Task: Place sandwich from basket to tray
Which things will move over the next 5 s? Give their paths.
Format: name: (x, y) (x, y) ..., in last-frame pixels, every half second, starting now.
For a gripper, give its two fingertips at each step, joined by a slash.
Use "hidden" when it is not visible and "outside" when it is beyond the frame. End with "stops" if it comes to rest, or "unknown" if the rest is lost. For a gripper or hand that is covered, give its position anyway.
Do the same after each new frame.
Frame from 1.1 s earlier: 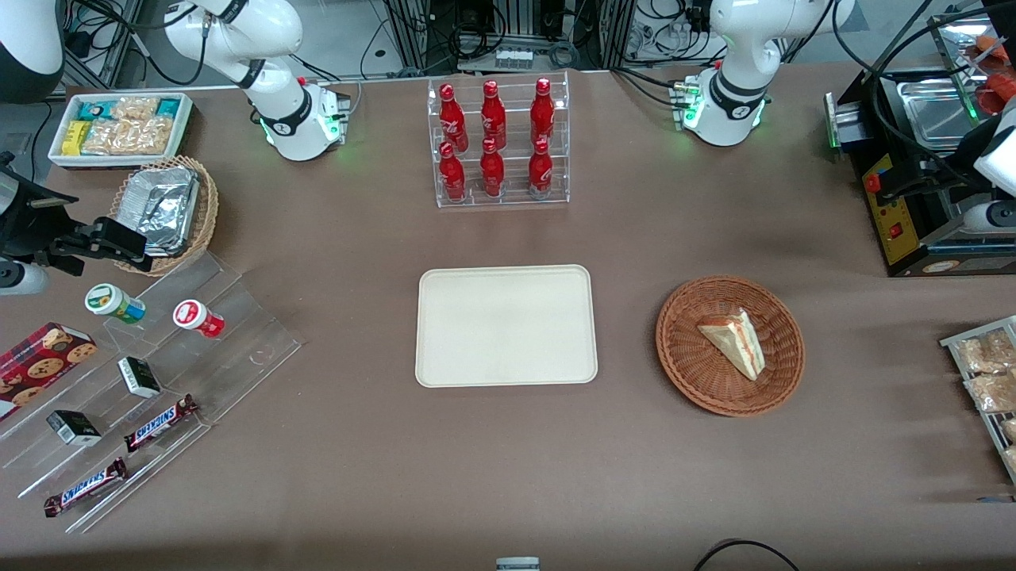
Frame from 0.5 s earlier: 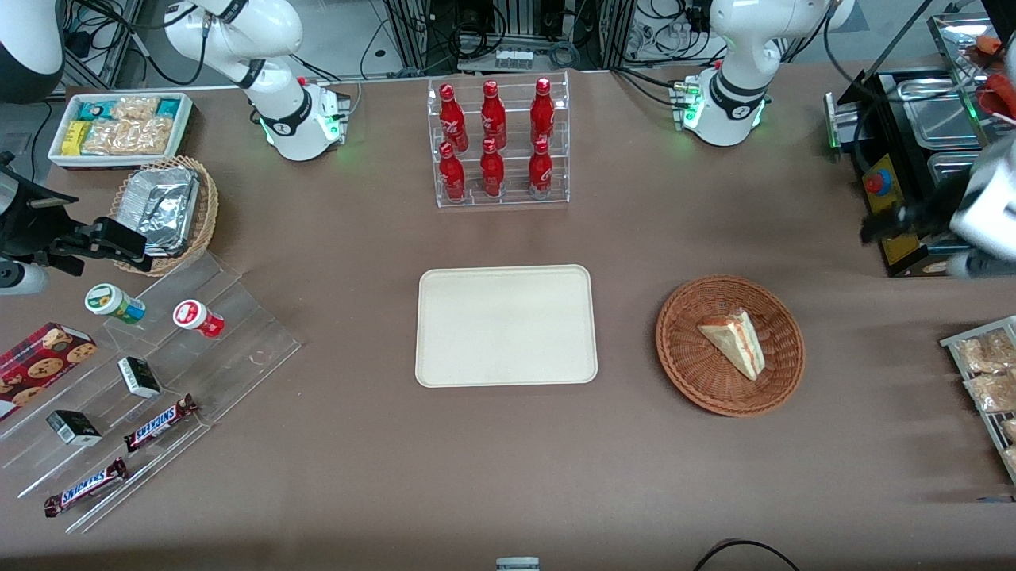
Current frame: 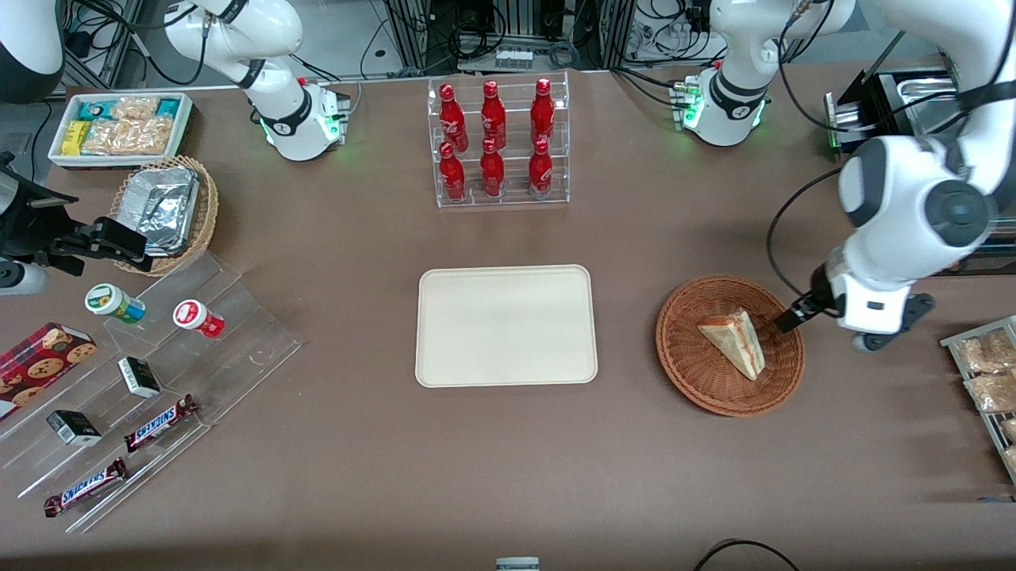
triangular sandwich: (735, 343) (735, 344) (735, 345) (734, 346) (700, 342) (659, 338) (563, 334) (512, 329) stops
gripper: (782, 323)/(819, 295) (737, 325)/(769, 295) (725, 332)/(755, 304) (732, 331)/(741, 321) (735, 312)/(741, 308) (643, 306)/(649, 302) (553, 305)/(559, 302) (508, 304)/(514, 302) (505, 304)/(515, 302) (495, 305)/(536, 294) (553, 294)/(601, 269)

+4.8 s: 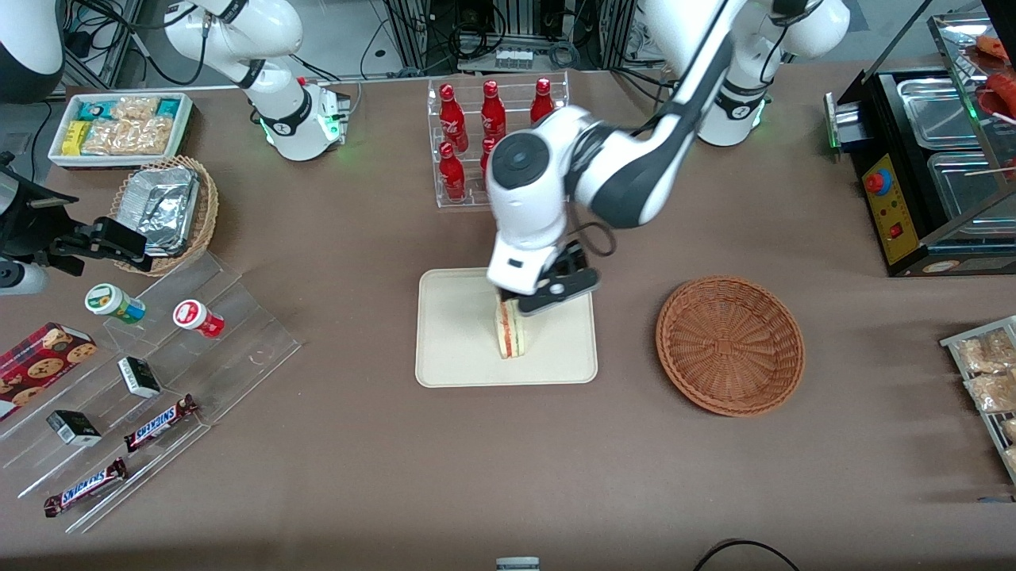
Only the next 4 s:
gripper: (521, 301)/(567, 282) (596, 288)/(645, 260) (701, 276)/(756, 249) (775, 256)/(834, 233) (810, 262)/(869, 242) (843, 237)/(903, 229) (842, 229)/(906, 225) (844, 209)/(908, 205) (831, 216)/(895, 213)

